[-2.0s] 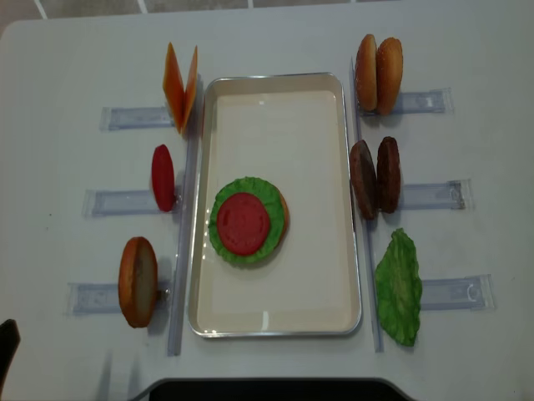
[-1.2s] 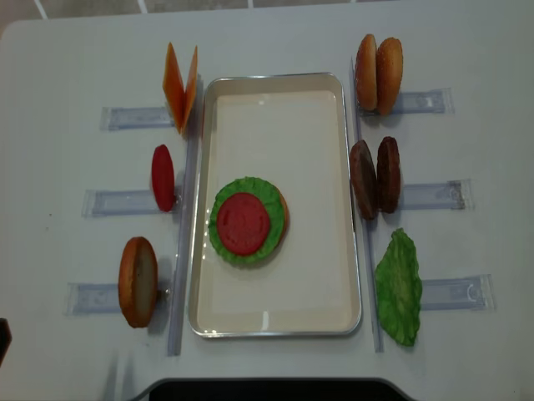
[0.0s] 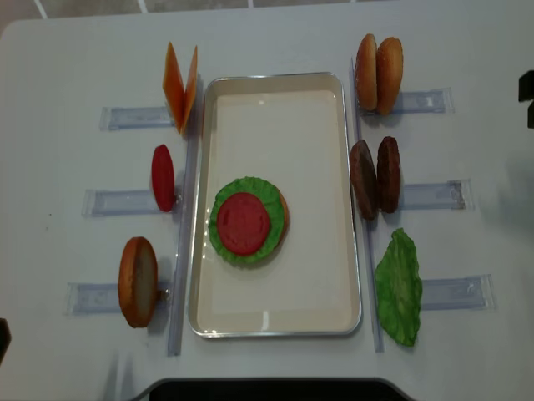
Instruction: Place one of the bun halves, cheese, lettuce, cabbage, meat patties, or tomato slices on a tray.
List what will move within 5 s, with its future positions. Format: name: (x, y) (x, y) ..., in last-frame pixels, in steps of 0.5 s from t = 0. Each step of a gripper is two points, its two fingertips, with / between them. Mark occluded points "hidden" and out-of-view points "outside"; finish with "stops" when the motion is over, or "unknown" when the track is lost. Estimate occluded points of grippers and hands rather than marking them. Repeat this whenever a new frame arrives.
brown meat patty: (364, 180) (364, 180) (364, 180) (364, 180) (364, 180) (365, 180) (371, 171) (320, 177) (269, 183) (229, 189) (223, 208)
right gripper: outside (433, 99)/(475, 94) (324, 144)/(367, 134) (330, 159)/(371, 150) (337, 174)/(375, 166) (351, 179)/(370, 174) (359, 169)/(374, 165) (312, 171)/(326, 167) (265, 173)/(277, 169) (227, 176)/(239, 173) (220, 196)/(232, 193)

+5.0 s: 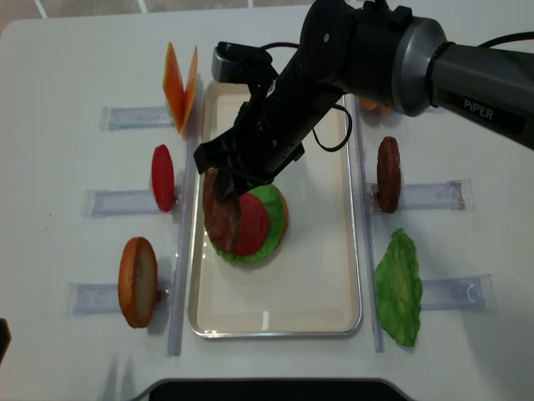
brown meat patty: (222, 210) (226, 211) (233, 220) (238, 226) stops
right gripper: (219, 198)/(231, 195) (224, 200)/(236, 196) (233, 196)/(258, 189) (247, 179)/(285, 170) (291, 123)/(338, 112) (365, 61)/(415, 50) outside outside outside outside outside

